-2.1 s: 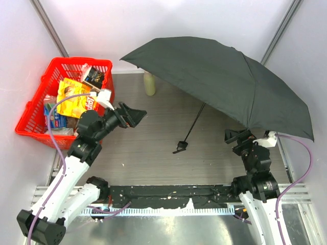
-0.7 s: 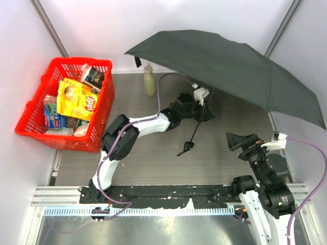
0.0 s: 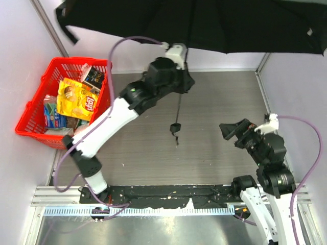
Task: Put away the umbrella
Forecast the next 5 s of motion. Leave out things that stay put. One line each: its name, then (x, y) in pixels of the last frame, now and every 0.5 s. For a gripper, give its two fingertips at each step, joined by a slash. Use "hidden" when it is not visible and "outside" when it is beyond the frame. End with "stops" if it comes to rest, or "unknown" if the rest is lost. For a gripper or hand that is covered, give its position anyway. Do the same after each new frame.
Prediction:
black folding umbrella: (192, 28) (179, 39) (174, 44) (183, 46) (213, 46) (218, 43) (215, 39) (212, 40) (212, 40) (212, 42) (213, 45)
robot's left gripper: (193, 81)/(195, 81) (166, 98)/(167, 98) (161, 106)/(163, 107) (165, 108)/(166, 109) (169, 107)/(186, 114) (198, 117)/(199, 117) (202, 115)/(203, 115) stops
robot's right gripper: (221, 124)/(234, 130) (178, 90)/(187, 92) (161, 69)/(170, 73) (161, 58)/(167, 62) (183, 58)/(183, 59) (194, 53)/(194, 54) (205, 41)/(203, 47) (213, 21)/(209, 33) (210, 23)/(208, 33) (211, 25)/(208, 35) (210, 31)/(208, 36)

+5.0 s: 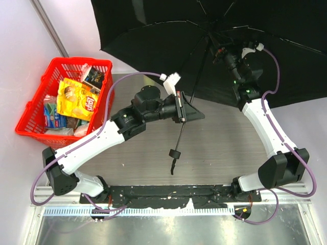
black folding umbrella: (214, 45) (215, 48) (212, 45) (211, 45) (211, 46) (212, 49) (215, 58) (218, 67) (214, 77) (205, 90) (215, 78)
robot's left gripper: (204, 116)/(205, 116) (202, 117)/(203, 117) (202, 116)/(203, 116) (203, 123)/(204, 123) (196, 122)/(199, 122) (191, 125)/(192, 125) (190, 126)/(192, 126) (178, 131)/(188, 132) (192, 127)/(197, 127) (193, 127)/(193, 127) (177, 143)/(184, 145)
robot's right gripper: (210, 32)/(208, 37) (213, 30)/(210, 37) (204, 36)/(203, 39) (198, 51)/(197, 54) (189, 65)/(189, 68) (185, 58)/(186, 61) (179, 101)/(180, 102) (193, 81)/(194, 83) (188, 87)/(190, 89) (181, 104)/(183, 105) (190, 91)/(194, 91)

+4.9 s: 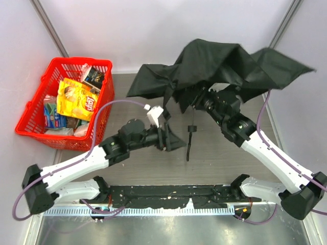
black folding umbrella: (216, 76) (209, 102) (206, 123) (204, 124) (200, 122) (189, 119) (187, 119) (186, 120) (185, 137) (190, 140) (190, 138)
robot's left gripper: (179, 140)/(186, 143) (135, 117)/(143, 126) (151, 92)/(165, 89) (174, 101)/(183, 105) (184, 98)/(196, 101) (189, 93)/(189, 93) (179, 87)/(179, 87) (182, 94)/(182, 94) (156, 94)/(166, 100) (169, 110)/(177, 116) (188, 108)/(193, 117)
robot's right gripper: (188, 92)/(192, 92) (202, 110)/(206, 108) (194, 117)/(198, 114) (190, 118)/(194, 114) (191, 117)/(194, 114) (190, 117)/(196, 112) (193, 135)/(204, 129) (185, 132)/(186, 131) (186, 135)/(186, 134) (189, 133)/(189, 132) (189, 133)/(190, 132)

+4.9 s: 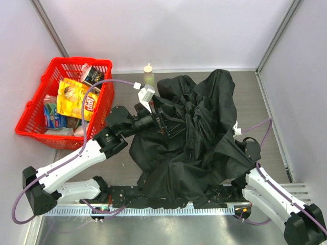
black folding umbrella: (190, 140) (189, 131) (186, 126) (185, 124) (186, 112) (172, 109) (158, 107) (156, 107) (157, 108) (160, 105) (159, 100)
robot's left gripper: (182, 110)/(190, 123) (182, 106)/(191, 116) (175, 96)/(187, 105) (186, 98)/(195, 102) (184, 94)/(185, 94) (177, 91)/(178, 90) (161, 88)/(162, 88) (150, 84)/(152, 84) (148, 88)/(149, 88) (149, 85)/(149, 84) (146, 83)/(147, 82)
robot's right gripper: (189, 133)/(189, 132) (191, 128)/(191, 127) (188, 127)/(188, 125) (188, 129)/(189, 128) (194, 127)/(197, 125) (188, 127)/(192, 125) (174, 129)/(182, 127) (163, 125)/(170, 124) (167, 131)/(167, 131) (153, 161)/(151, 157) (155, 156)/(161, 146)

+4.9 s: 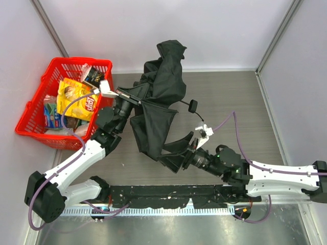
black folding umbrella: (159, 100) (159, 102) (161, 108) (162, 117) (162, 123) (163, 119) (160, 115) (156, 120) (156, 122) (165, 117) (167, 120)
robot's left gripper: (146, 83)/(147, 82) (145, 82)/(145, 81) (150, 86)/(150, 86) (162, 103)/(162, 103) (161, 106)/(162, 107) (156, 99)/(157, 99) (152, 98)/(153, 98) (152, 102)/(154, 102) (156, 107)/(158, 107) (165, 98)/(166, 98) (167, 102)/(168, 102)
robot's right gripper: (156, 156)/(162, 146) (145, 155)/(145, 155) (161, 180)/(165, 168) (191, 130)/(203, 123) (178, 120)/(188, 117) (177, 131)/(177, 131) (180, 143)/(182, 140) (192, 123)/(207, 116) (179, 125)/(179, 125) (141, 144)/(141, 144) (177, 117)/(184, 111)

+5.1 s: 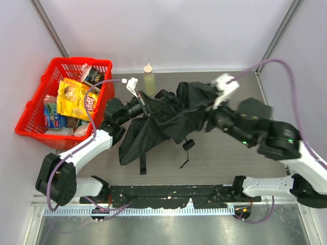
black folding umbrella: (167, 120) (157, 122) (158, 128) (160, 129) (158, 129) (151, 132) (148, 136) (147, 140) (154, 142) (186, 115) (187, 119)
robot's left gripper: (167, 102)/(168, 103) (158, 103)/(159, 103) (160, 109)/(161, 109) (163, 114)/(163, 115) (165, 117)/(165, 118) (164, 118)/(164, 119) (170, 123)/(170, 125) (171, 124)/(170, 126) (156, 98)/(162, 109) (154, 103)/(167, 106) (169, 115)/(169, 115)
robot's right gripper: (183, 112)/(191, 107) (169, 116)/(181, 108) (200, 95)/(215, 92) (193, 120)/(203, 111) (177, 131)/(184, 118) (162, 130)/(172, 118) (153, 135)/(158, 125) (152, 136)/(154, 130) (161, 135)/(164, 131) (187, 109)/(193, 108) (189, 112)/(194, 110)

